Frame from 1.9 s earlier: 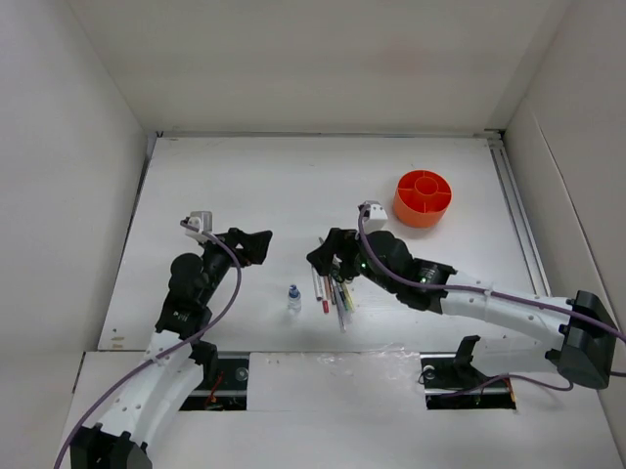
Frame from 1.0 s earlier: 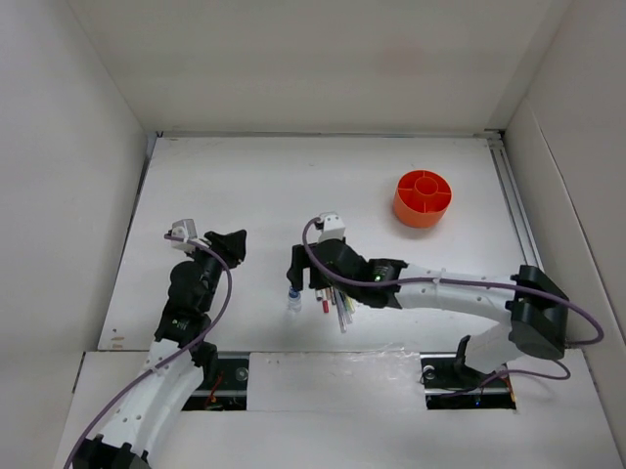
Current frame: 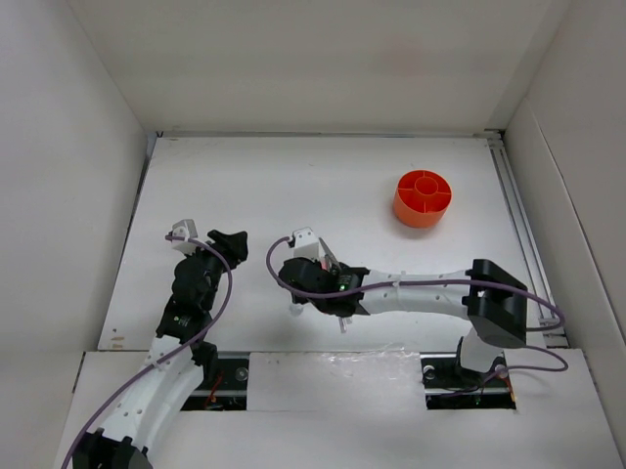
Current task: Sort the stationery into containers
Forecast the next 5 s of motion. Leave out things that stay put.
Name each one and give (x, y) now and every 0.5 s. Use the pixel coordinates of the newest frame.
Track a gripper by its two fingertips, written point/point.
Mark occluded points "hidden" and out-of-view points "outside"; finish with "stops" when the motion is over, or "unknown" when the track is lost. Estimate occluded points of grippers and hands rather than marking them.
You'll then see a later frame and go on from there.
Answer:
small clear bottle with blue cap: (296, 302) hidden hidden (427, 177) hidden hidden (429, 186) stops
black-handled scissors: (335, 262) (335, 262) (335, 262) (335, 262) (335, 262) (335, 262) (335, 262) (335, 260) (334, 258) (328, 251) (317, 263)
left gripper: (246, 233)/(246, 236) (262, 235)/(260, 239) (274, 240)/(272, 243) (277, 240)/(275, 244) (279, 241)/(277, 245) (280, 244)/(278, 247) (284, 246)/(282, 249) (284, 246)/(282, 249) (284, 246)/(283, 249) (290, 243)/(288, 246) (303, 242)/(300, 247)
right gripper: (293, 299)/(302, 300) (342, 209)/(350, 213) (426, 166)/(434, 169) (425, 174)/(432, 177) (419, 185)/(432, 189) (373, 218)/(385, 227) (343, 268)/(348, 279) (345, 268)/(349, 277) (347, 269)/(350, 275) (344, 265)/(347, 271) (334, 275)/(337, 279)

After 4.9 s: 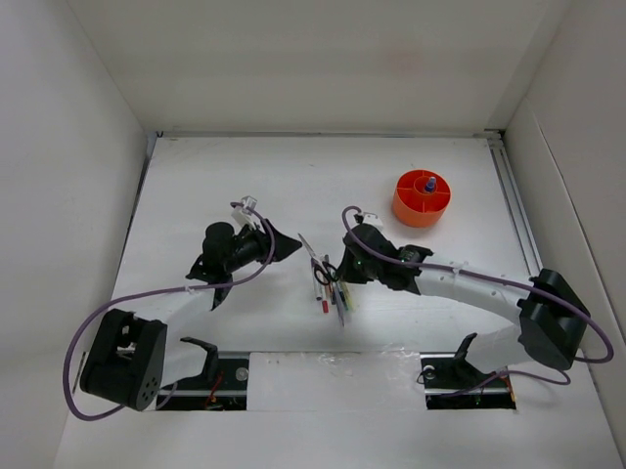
black-handled scissors: (319, 262) (310, 269) (304, 270) (309, 278) (309, 280) (307, 279) (348, 217) hidden hidden hidden hidden
left gripper: (302, 242)/(300, 246) (305, 241)/(301, 248) (306, 239)/(303, 243) (312, 249)/(309, 253) (314, 250)/(312, 254) (317, 245)/(313, 251) (298, 226)/(295, 231) (299, 229)/(296, 233) stops
right gripper: (335, 275)/(338, 278) (326, 276)/(329, 280) (316, 275)/(322, 284) (305, 271)/(312, 279) (303, 269)/(308, 274) (302, 268)/(306, 273) (348, 210)/(352, 215) (387, 185)/(392, 188) (400, 176)/(407, 179) (399, 176)/(410, 181) (388, 188)/(401, 195)

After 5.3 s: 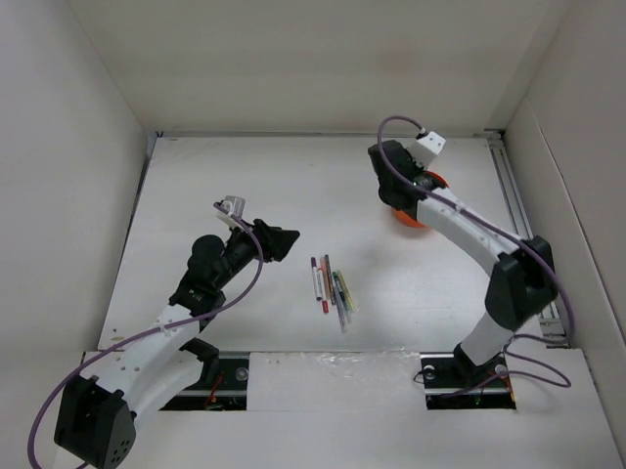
white marker with purple cap: (316, 278) (316, 278) (316, 278) (319, 272) (333, 238) (354, 203) (445, 184) (449, 194) hidden hidden (436, 207)
left gripper: (299, 232)/(297, 235) (279, 227)/(277, 230) (260, 222)/(259, 226) (265, 225)/(264, 229) (268, 226)/(266, 230) (272, 227)/(270, 231) (280, 231)/(278, 234) (281, 232)/(279, 234) (281, 232)/(279, 234) (282, 232)/(280, 235) (286, 233)/(284, 236)
right gripper: (381, 196)/(394, 205) (343, 231)/(356, 236) (307, 264)/(320, 265) (313, 261)/(321, 262) (332, 223)/(339, 226) (357, 185)/(362, 190) (445, 180)/(448, 186) (435, 197)/(439, 201) (425, 201)/(430, 205) (393, 218)/(403, 223) (337, 253)/(347, 258)

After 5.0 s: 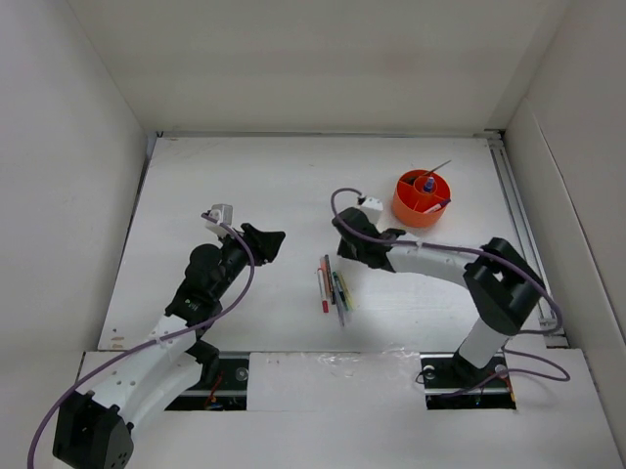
white marker with red cap: (323, 291) (323, 291) (323, 291) (320, 290) (317, 288) (339, 265) (417, 213) (448, 194) hidden hidden hidden
left gripper: (286, 233)/(284, 236) (286, 233)/(284, 236) (286, 233)/(284, 236) (285, 233)/(283, 236) (284, 232)/(282, 236) (287, 233)/(285, 237) (297, 238)/(295, 242) (303, 241)/(301, 245) stops
right gripper: (337, 252)/(347, 258) (319, 265)/(329, 267) (316, 281)/(327, 282) (314, 281)/(322, 281) (311, 280)/(319, 280) (335, 258)/(342, 259) (415, 210)/(419, 214) (444, 193)/(447, 199) (430, 197)/(435, 202) (416, 201)/(423, 206) (399, 206)/(411, 211)

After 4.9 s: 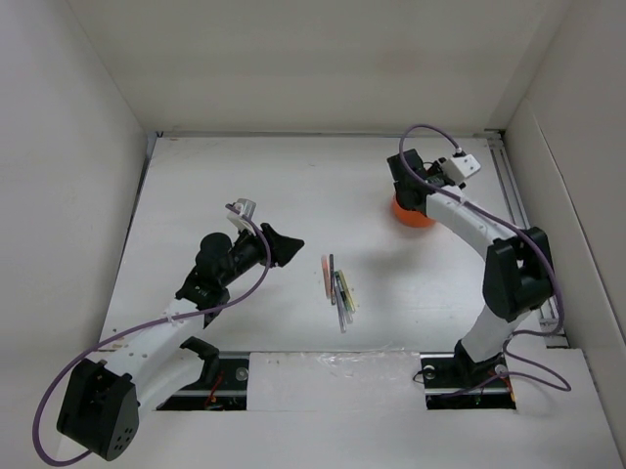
right gripper: (405, 204)/(417, 209) (346, 221)/(357, 228) (315, 264)/(328, 266) (317, 266)/(326, 268) (325, 258)/(332, 259) (340, 237)/(347, 239) (354, 217)/(361, 218) (369, 197)/(375, 198) (377, 186)/(383, 187) stops

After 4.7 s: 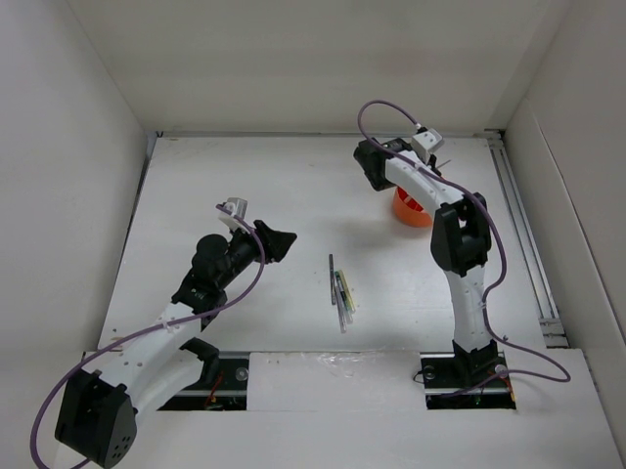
orange highlighter: hidden hidden (385, 186) hidden (380, 157) (380, 150) (380, 141) (380, 135) stops
left gripper: (296, 234)/(294, 238) (297, 234)/(295, 238) (297, 234)/(295, 238) (298, 236)/(296, 240) (323, 217)/(321, 221) (348, 189)/(345, 193) (343, 187)/(340, 192) (316, 214)/(314, 218) (300, 228)/(298, 232) stops
right gripper: (377, 188)/(382, 189) (375, 188)/(381, 189) (372, 187)/(381, 188) (375, 211)/(386, 217) (380, 223)/(391, 232) (395, 229)/(405, 239) (397, 230)/(408, 240) (387, 235)/(397, 245) (356, 257)/(366, 265) (328, 271)/(338, 274) (326, 273)/(336, 276)

